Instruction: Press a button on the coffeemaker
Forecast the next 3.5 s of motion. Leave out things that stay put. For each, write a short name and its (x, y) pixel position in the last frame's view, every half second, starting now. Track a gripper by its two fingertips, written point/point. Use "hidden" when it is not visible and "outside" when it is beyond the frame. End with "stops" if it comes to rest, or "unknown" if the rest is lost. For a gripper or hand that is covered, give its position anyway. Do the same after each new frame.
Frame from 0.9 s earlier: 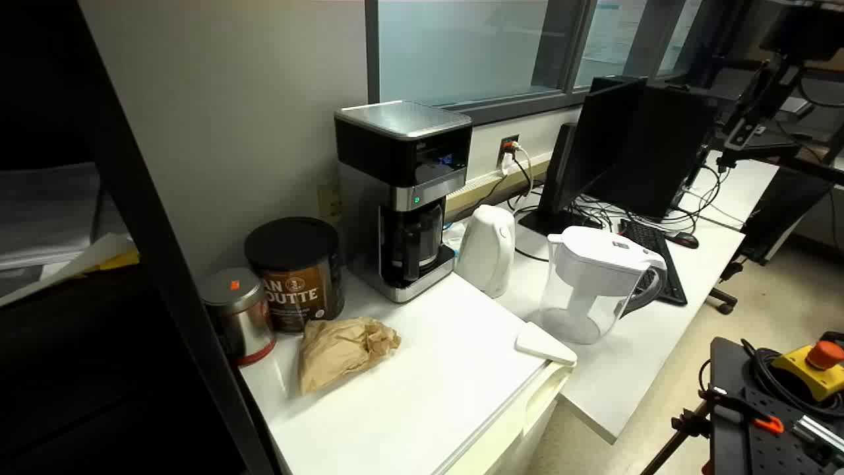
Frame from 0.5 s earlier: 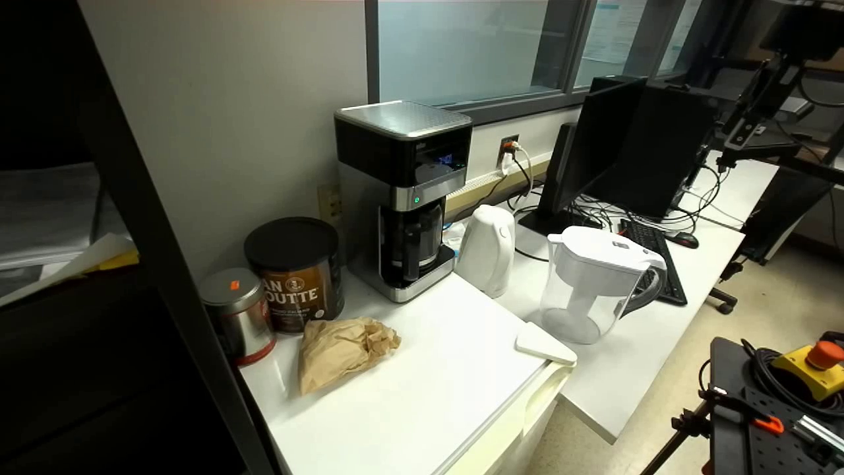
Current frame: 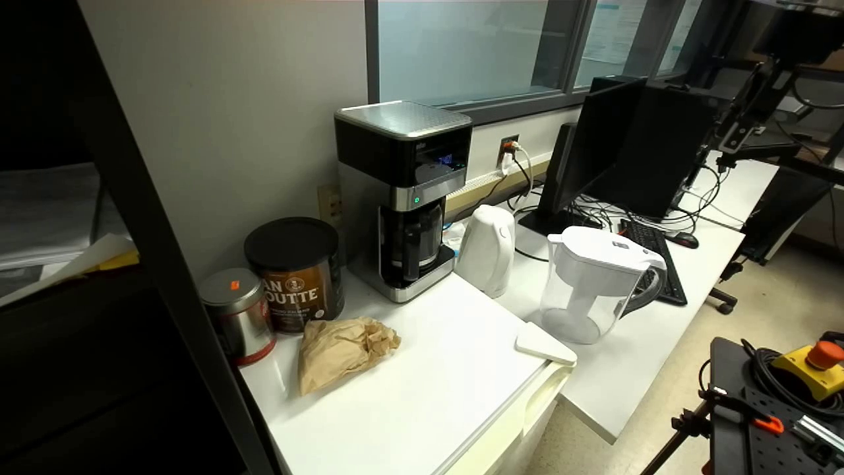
black robot gripper: (717, 166)/(723, 168) (659, 182)/(666, 185) (587, 194)/(593, 198) (536, 191)/(541, 195) (499, 176)/(504, 180) (477, 172)/(482, 176) (474, 179)/(479, 183) (471, 187)/(475, 191)

